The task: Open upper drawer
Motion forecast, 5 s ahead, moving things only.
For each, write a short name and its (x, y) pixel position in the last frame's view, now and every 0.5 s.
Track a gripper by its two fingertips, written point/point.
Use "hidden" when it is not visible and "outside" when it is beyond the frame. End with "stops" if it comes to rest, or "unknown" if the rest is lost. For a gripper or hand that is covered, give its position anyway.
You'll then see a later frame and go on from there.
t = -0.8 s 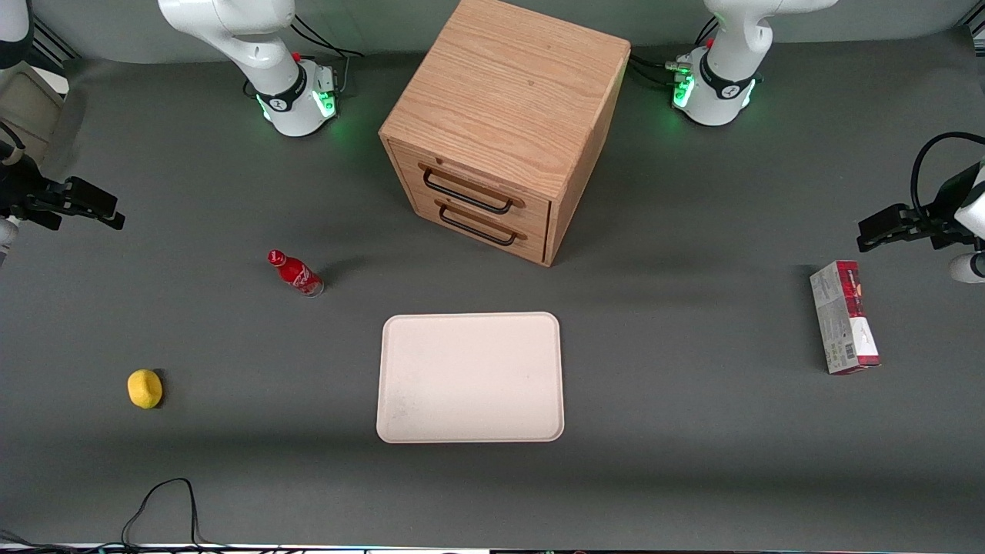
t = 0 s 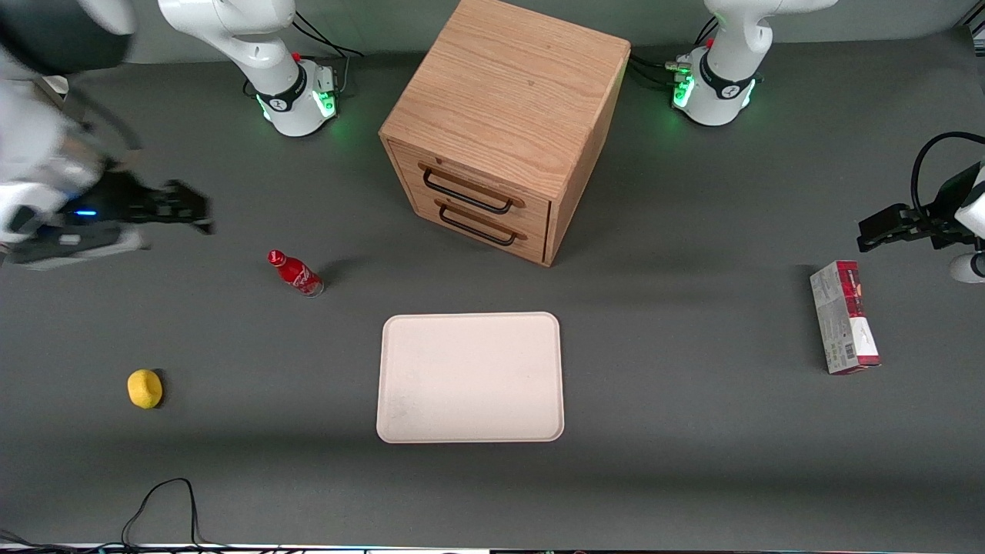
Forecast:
upper wooden drawer with black handle: (499, 131) (499, 131) (499, 131) (499, 131) (499, 131) (499, 131) (490, 149) (471, 185) (453, 220) (443, 237) (443, 237)
gripper: (154, 244)/(213, 230) (312, 231)/(361, 194) (389, 217)/(425, 174) (436, 221)/(466, 178) (442, 232)/(469, 191) (448, 240)/(475, 200) (434, 262)/(461, 222) (406, 305)/(437, 266) (388, 334)/(419, 294) (372, 353)/(405, 312) (259, 382)/(308, 346)

